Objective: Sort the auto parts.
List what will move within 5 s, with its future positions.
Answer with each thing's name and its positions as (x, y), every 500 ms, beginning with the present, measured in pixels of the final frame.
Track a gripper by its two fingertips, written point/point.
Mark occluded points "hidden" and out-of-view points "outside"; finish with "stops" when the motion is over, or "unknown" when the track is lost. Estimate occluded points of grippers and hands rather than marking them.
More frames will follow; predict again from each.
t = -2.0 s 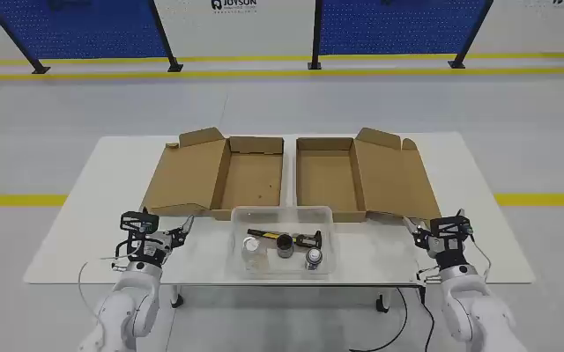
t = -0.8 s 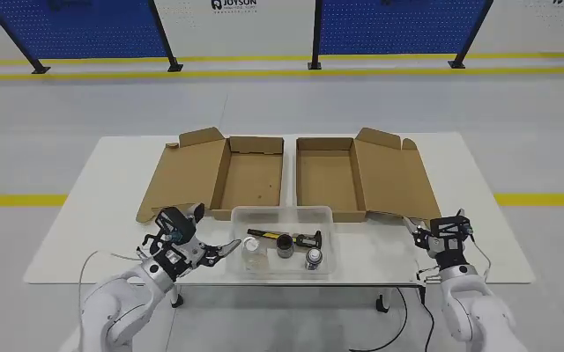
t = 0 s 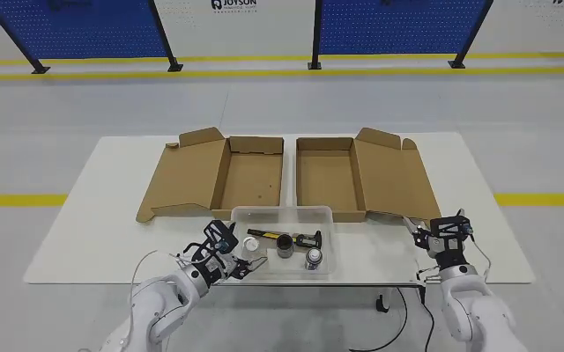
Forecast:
clear plastic bottle with white cap: (255, 254) (255, 254) (255, 254) (256, 253) (258, 252) (258, 250) (253, 235) (253, 243) (248, 229) (240, 193) (235, 179)
robot's left gripper: (231, 222)/(267, 262) (238, 225)/(272, 264) (245, 229)/(274, 264) (247, 231)/(275, 266) (252, 235)/(272, 259) (253, 234)/(273, 257) (246, 216)/(266, 238) (247, 221)/(261, 247) (242, 208)/(258, 232) (227, 170)/(252, 184) (225, 162)/(254, 174)

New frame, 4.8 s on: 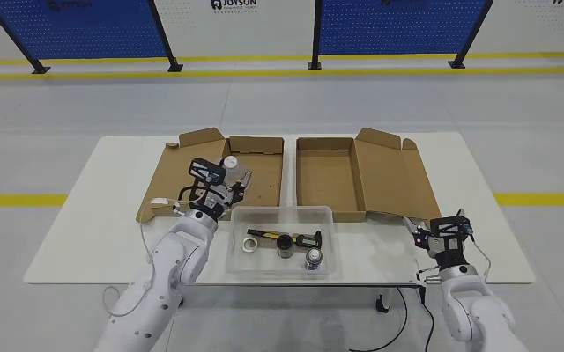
robot's left gripper: (222, 161)/(251, 174) (225, 162)/(254, 174) (233, 150)/(261, 162) (239, 154)/(264, 163) (228, 160)/(253, 166) (219, 163)/(252, 170) (212, 154)/(257, 164) (239, 165)/(284, 189) (292, 212)/(321, 256) (301, 223)/(327, 268) (306, 232)/(321, 261)

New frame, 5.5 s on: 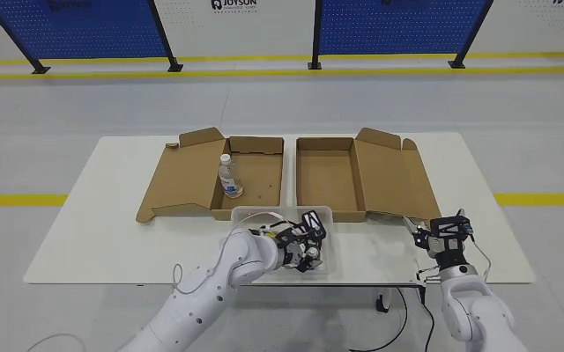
small dark spray can: (312, 258) (313, 260) (313, 260) (313, 259) (313, 248) (311, 236) (300, 222) (289, 208) (265, 200) (241, 192) (235, 193)
robot's left gripper: (306, 235)/(320, 265) (309, 239)/(322, 271) (310, 242)/(322, 272) (312, 245)/(320, 266) (312, 238)/(320, 257) (315, 224)/(323, 245) (313, 234)/(320, 257) (289, 193)/(300, 211) (246, 173)/(261, 186) (235, 176)/(250, 187) (228, 177)/(243, 188)

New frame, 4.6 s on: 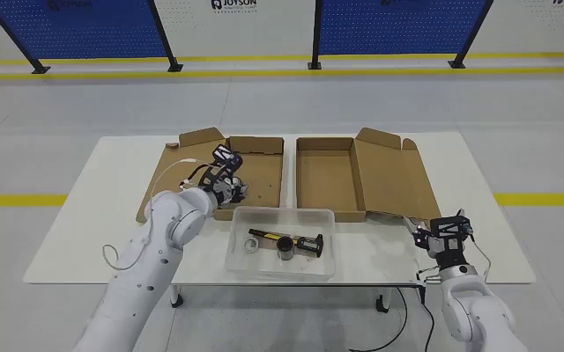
small dark spray can: (236, 190) (235, 193) (233, 196) (231, 199) stops
robot's left gripper: (231, 176)/(247, 187) (230, 178)/(245, 188) (229, 181)/(243, 191) (227, 187)/(243, 197) (217, 180)/(249, 201) (221, 165)/(255, 190) (274, 204)/(296, 237) (277, 215)/(295, 244) (273, 221)/(288, 244) (276, 228)/(287, 245) (278, 233)/(288, 251)

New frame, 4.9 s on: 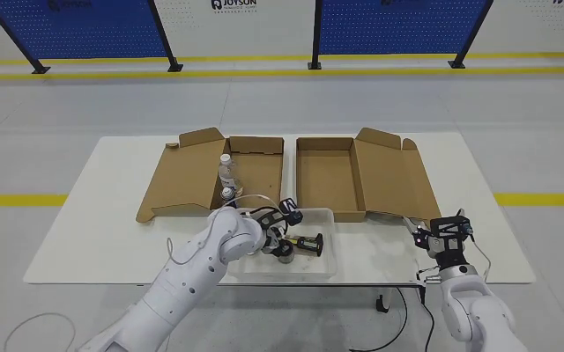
dark cylindrical jar: (285, 251) (286, 245) (286, 239) (286, 236) (285, 235) (283, 224) (275, 190) (267, 188) (264, 194) stops
robot's left gripper: (278, 233)/(288, 250) (278, 237)/(286, 249) (281, 237)/(282, 238) (284, 227)/(285, 228) (281, 236)/(281, 237) (279, 217)/(280, 218) (264, 179)/(265, 179) (262, 183)/(263, 183) (258, 190)/(259, 191) (257, 192)/(263, 195) (246, 176)/(277, 191)

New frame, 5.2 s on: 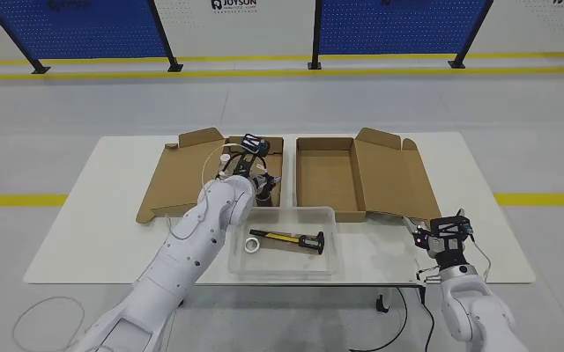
robot's left gripper: (239, 164)/(281, 181) (203, 153)/(255, 166) (172, 177)/(229, 184) (158, 189)/(217, 192) stops
robot's right gripper: (409, 215)/(468, 211) (409, 215)/(468, 211) (409, 215)/(468, 211) (409, 215)/(468, 211) (389, 200)/(446, 188) (344, 205)/(391, 179) (339, 217)/(382, 188) (318, 214)/(361, 189) (284, 231)/(324, 209) (285, 235)/(324, 213) (277, 241)/(318, 219)

